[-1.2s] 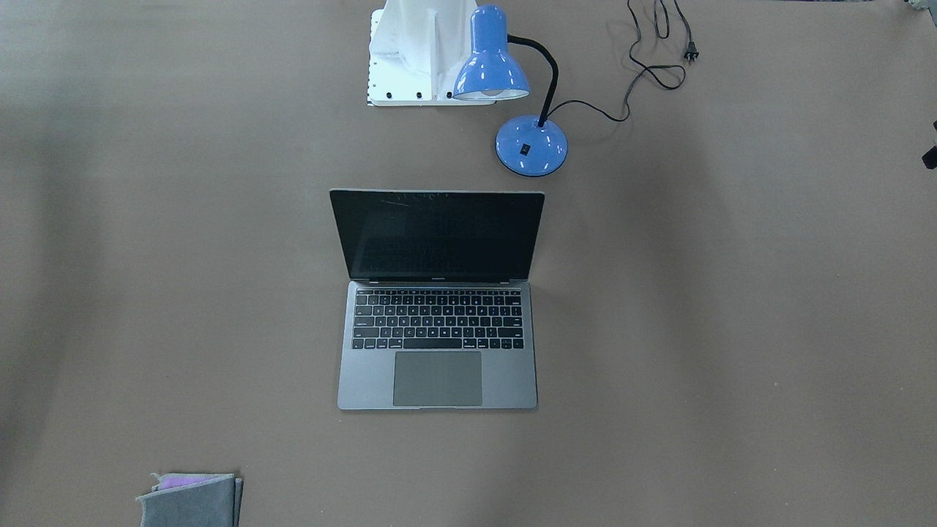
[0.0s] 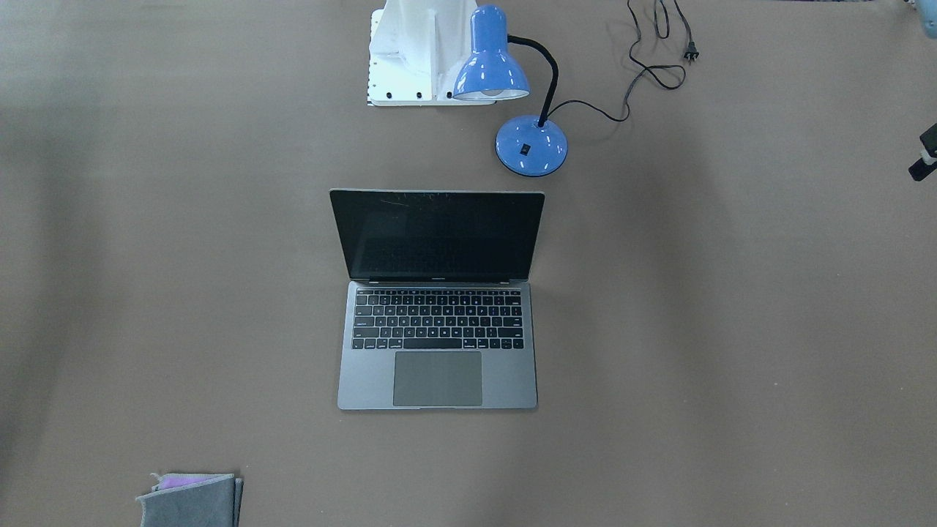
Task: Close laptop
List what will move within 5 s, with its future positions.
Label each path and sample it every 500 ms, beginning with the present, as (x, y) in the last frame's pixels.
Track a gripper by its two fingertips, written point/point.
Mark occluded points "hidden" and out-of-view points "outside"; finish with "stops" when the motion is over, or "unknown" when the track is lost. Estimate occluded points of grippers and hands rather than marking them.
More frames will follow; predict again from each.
grey laptop: (438, 297) (438, 297) (438, 297) (438, 297) (438, 297) (438, 297) (438, 297) (438, 297) (438, 300) (438, 318) (438, 335)
robot's left gripper: outside/(909, 176) outside/(905, 168) outside/(894, 162) (832, 162)/(779, 155) (694, 150)/(648, 146) (592, 148)/(573, 146) (538, 154)/(538, 154) (527, 176)/(527, 176) (527, 200)/(527, 200) (531, 227)/(531, 227) (534, 284)/(534, 284)
robot's right gripper: outside outside outside (17, 140)/outside (167, 136)/(116, 146) (266, 133)/(253, 135) (316, 141)/(316, 141) (338, 169)/(338, 169) (347, 187)/(347, 187) (353, 210)/(353, 210) (358, 276)/(358, 276)

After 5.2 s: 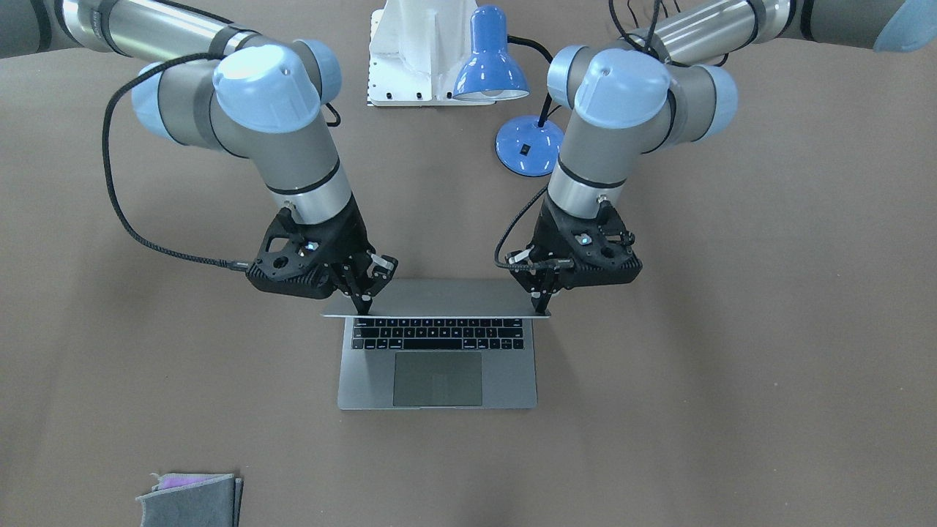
robot's left gripper: (535, 311)/(535, 311) (529, 368)/(529, 368) (521, 374)/(521, 374) (590, 323)/(590, 323) (764, 242)/(764, 242) (929, 180)/(928, 180) outside outside outside outside outside
robot's right gripper: (364, 307)/(364, 307) (372, 359)/(372, 359) (369, 369)/(369, 369) (286, 318)/(286, 318) (75, 250)/(75, 250) outside outside outside outside stops

